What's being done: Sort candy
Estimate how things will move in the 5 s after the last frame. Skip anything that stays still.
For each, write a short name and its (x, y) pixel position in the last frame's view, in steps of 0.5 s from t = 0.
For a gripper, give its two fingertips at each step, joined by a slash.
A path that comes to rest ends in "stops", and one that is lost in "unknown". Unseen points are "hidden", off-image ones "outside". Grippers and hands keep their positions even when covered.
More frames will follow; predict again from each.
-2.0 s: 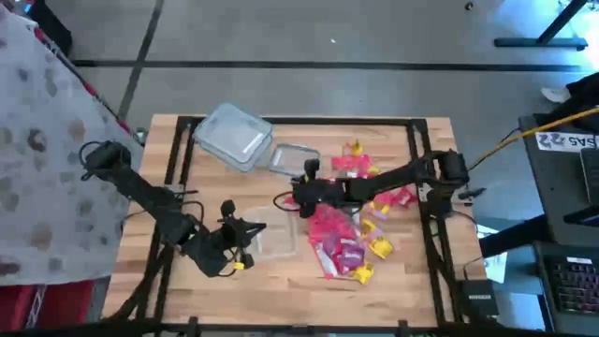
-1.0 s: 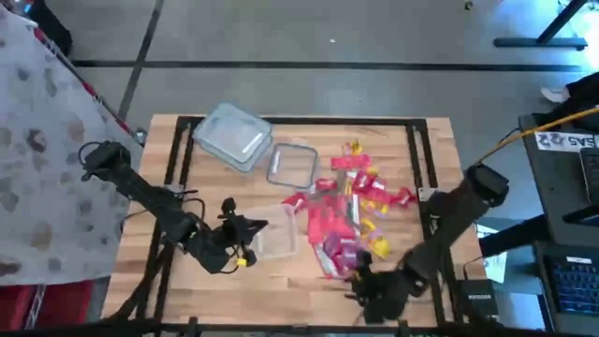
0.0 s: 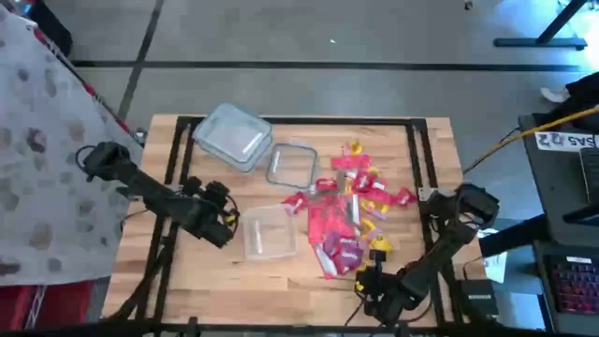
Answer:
yellow wrapped candy: (363, 272) (346, 277) (302, 257) (274, 247) (277, 237) stops
yellow wrapped candy: (380, 247) (380, 247) hidden (380, 247) (380, 247) (380, 247) (380, 247) (380, 247) (380, 247) (379, 247) (366, 246)
robot's left gripper: (225, 190)/(225, 190) (236, 203)/(236, 203) (252, 211)/(252, 211) stops
robot's right gripper: (359, 278)/(359, 276) (344, 285)/(344, 285) (301, 266)/(301, 266) (268, 245)/(268, 245) (267, 227)/(267, 226) (268, 235)/(265, 228) (348, 264)/(346, 255) (383, 268)/(381, 255) (392, 260)/(385, 248) (378, 252)/(375, 242) (367, 250)/(367, 250)

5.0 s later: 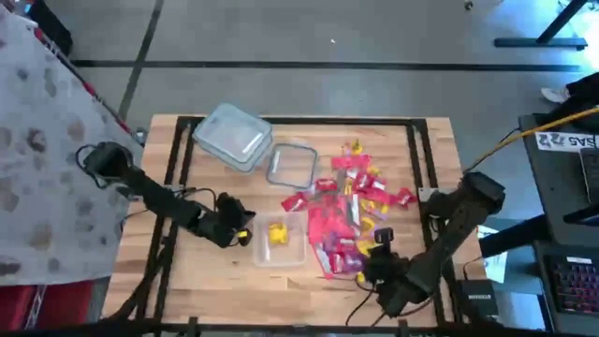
yellow wrapped candy: (366, 246) (332, 247) (298, 248) (285, 246) (287, 243) (288, 239) (288, 238) (288, 238) (288, 238) (288, 238) hidden
robot's right gripper: (367, 250)/(367, 250) (302, 256)/(302, 256) (283, 246)/(283, 246) (284, 238)/(282, 233) (300, 237)/(298, 229) (364, 245)/(364, 236) (365, 238)/(368, 231) (366, 237)/(368, 232) (365, 246)/(365, 246) (296, 249)/(296, 249) (276, 262)/(276, 262)

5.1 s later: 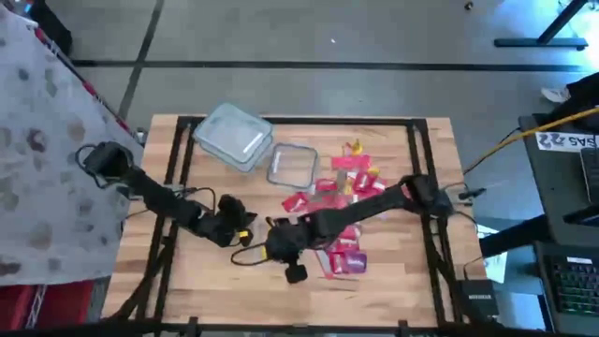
robot's right gripper: (275, 260)/(275, 260) (273, 253)/(273, 253) (278, 261)/(276, 255) (334, 229)/(333, 222) (375, 216)/(378, 210) (378, 219)/(382, 212) (367, 217)/(368, 217) (296, 249)/(296, 249) (294, 256)/(294, 256) (293, 263)/(290, 251) (290, 249)/(289, 248)

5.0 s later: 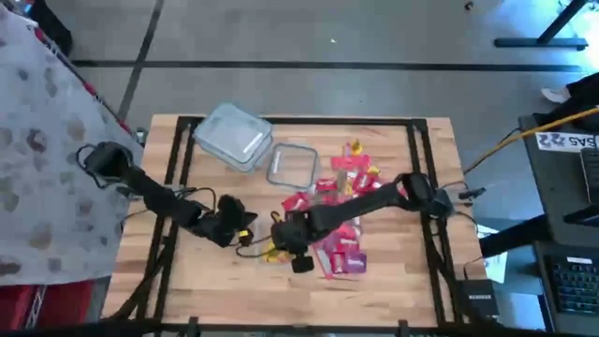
yellow and pink candy: (347, 187) (347, 187) (347, 187) (347, 187) (347, 187) (347, 187) (347, 187) hidden hidden (355, 200) (355, 200)
robot's right gripper: (290, 249)/(289, 248) (278, 248)/(278, 248) (276, 252)/(276, 252) (317, 219)/(317, 219) (357, 211)/(358, 208) (356, 209)/(362, 202) (364, 210)/(364, 209) (345, 211)/(345, 211) (364, 240)/(367, 233) (365, 237)/(370, 230) (339, 236)/(340, 236)

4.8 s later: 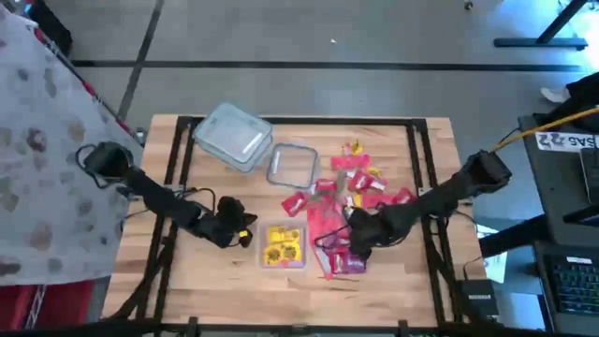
yellow and pink candy: (355, 200) (355, 200) (355, 200) (355, 200) (355, 200) (355, 200) hidden hidden hidden hidden (294, 255)
robot's right gripper: (362, 232)/(363, 231) (295, 247)/(295, 247) (275, 243)/(275, 242) (277, 246)/(277, 236) (298, 238)/(297, 226) (350, 210)/(353, 200) (360, 211)/(363, 202) (359, 210)/(359, 210) (327, 219)/(327, 219) (290, 258)/(290, 258) (291, 255)/(291, 255)

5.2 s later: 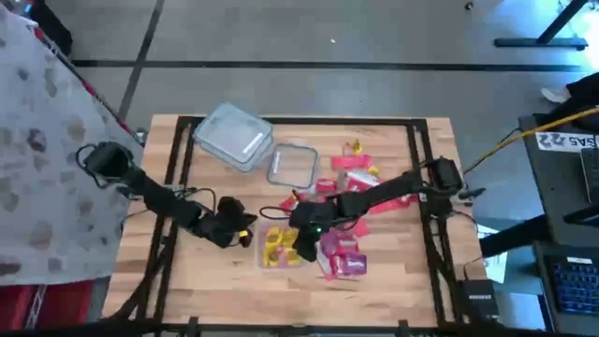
pink candy bar: (350, 162) (350, 162) hidden hidden (350, 164) (354, 176) stops
robot's right gripper: (293, 249)/(293, 249) (295, 247)/(295, 240) (347, 175)/(350, 167) (346, 153)/(356, 144) (351, 155)/(355, 152) (324, 170)/(324, 169) (283, 243)/(283, 243) (277, 255)/(277, 255) (278, 260)/(276, 250) (271, 257)/(270, 256) (270, 244)/(270, 243)

